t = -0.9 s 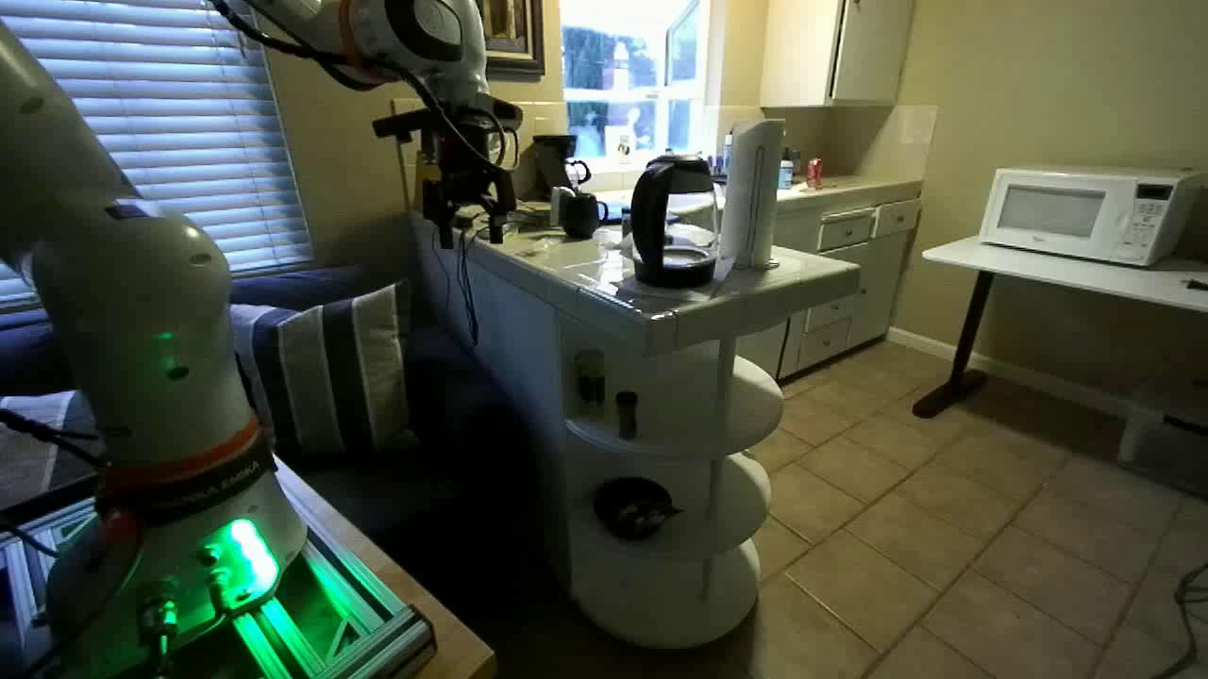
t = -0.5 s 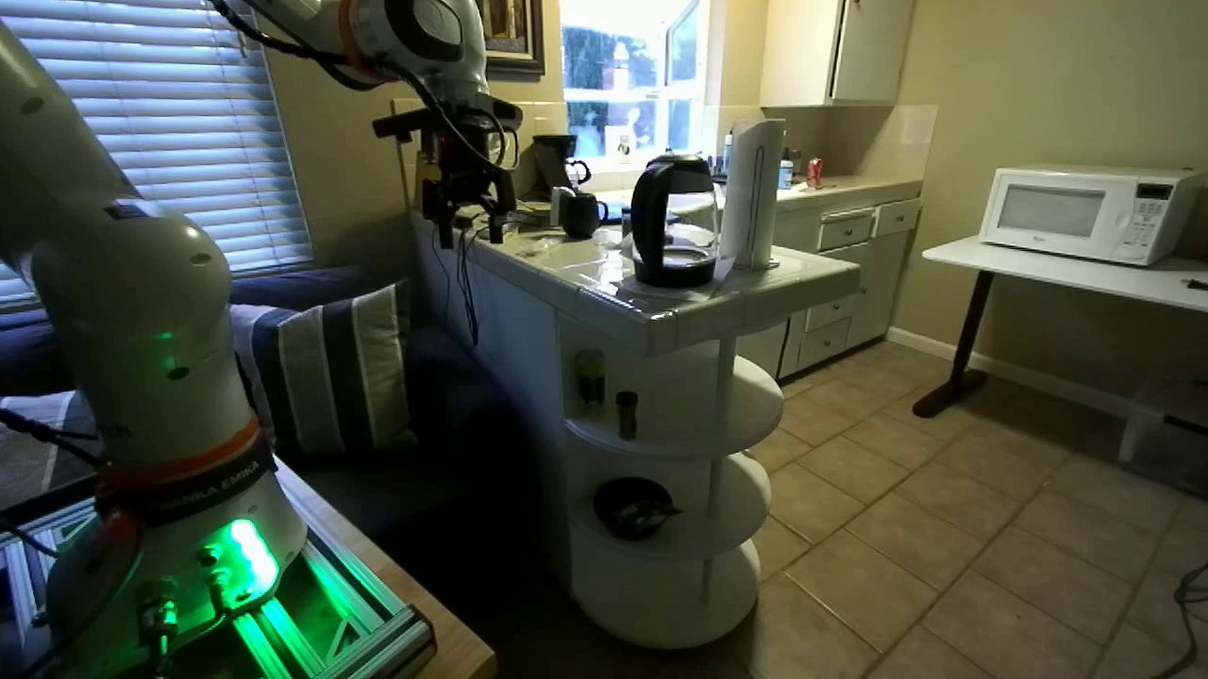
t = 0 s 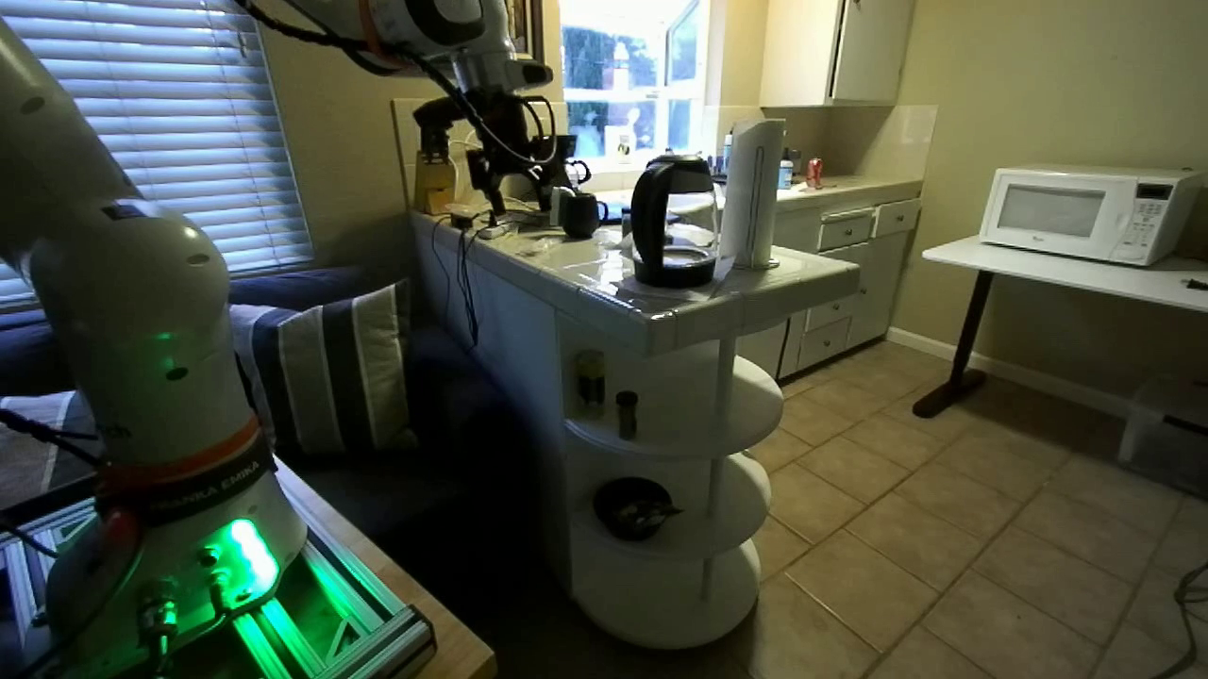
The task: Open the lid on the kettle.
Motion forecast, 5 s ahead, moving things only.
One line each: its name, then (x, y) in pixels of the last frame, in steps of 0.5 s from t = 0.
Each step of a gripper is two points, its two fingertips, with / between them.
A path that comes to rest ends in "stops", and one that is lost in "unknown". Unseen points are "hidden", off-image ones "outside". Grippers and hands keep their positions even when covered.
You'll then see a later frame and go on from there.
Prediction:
gripper: (546, 211)/(503, 216) (602, 136)/(561, 141) (643, 118)/(624, 120) (663, 132)/(662, 132) (676, 144)/(675, 144) (676, 153)/(675, 153) (675, 153)/(675, 153) (665, 114)/(665, 114) (626, 105)/(625, 105) (581, 110)/(563, 111) (536, 125)/(512, 123)

